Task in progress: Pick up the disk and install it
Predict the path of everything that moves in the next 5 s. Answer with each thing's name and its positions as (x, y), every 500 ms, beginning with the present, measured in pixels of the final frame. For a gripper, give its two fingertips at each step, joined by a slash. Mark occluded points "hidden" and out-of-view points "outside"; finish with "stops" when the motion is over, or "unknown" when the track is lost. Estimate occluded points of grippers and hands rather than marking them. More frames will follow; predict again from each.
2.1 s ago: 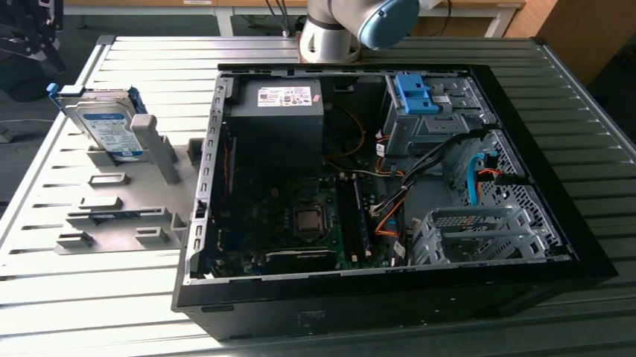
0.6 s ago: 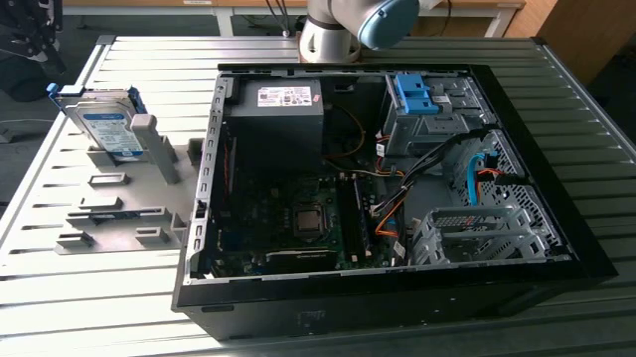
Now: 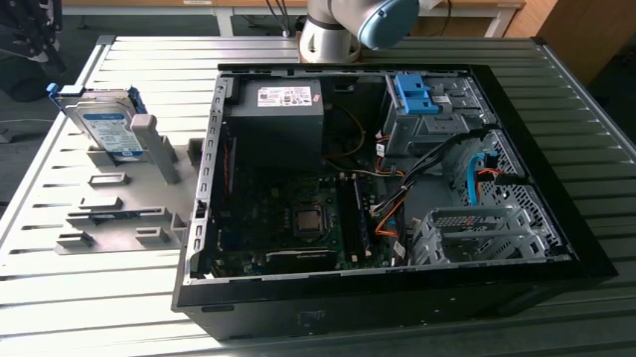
gripper: (62, 71)/(61, 71) (62, 72)/(62, 72) (63, 71)/(61, 73) (69, 68)/(60, 79) (70, 70)/(60, 83) (71, 70)/(60, 83) (72, 70)/(60, 86) (73, 71)/(58, 90) (75, 71)/(59, 93) (78, 70)/(61, 95) (77, 75)/(60, 100)

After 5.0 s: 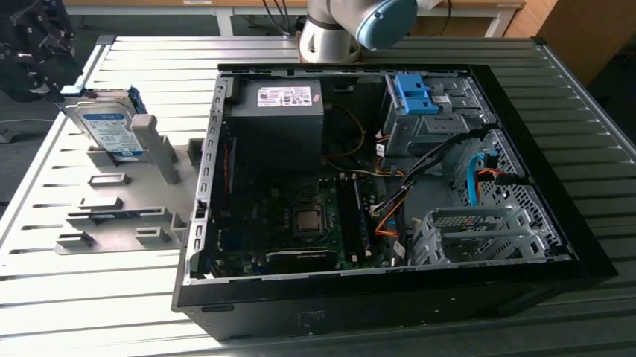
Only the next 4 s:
gripper: (77, 75)/(60, 100) (78, 77)/(62, 102) (79, 78)/(64, 104) (81, 81)/(65, 107) (83, 86)/(68, 111) (84, 87)/(69, 112) (84, 90)/(72, 112) (85, 95)/(74, 114) (86, 97)/(76, 114)

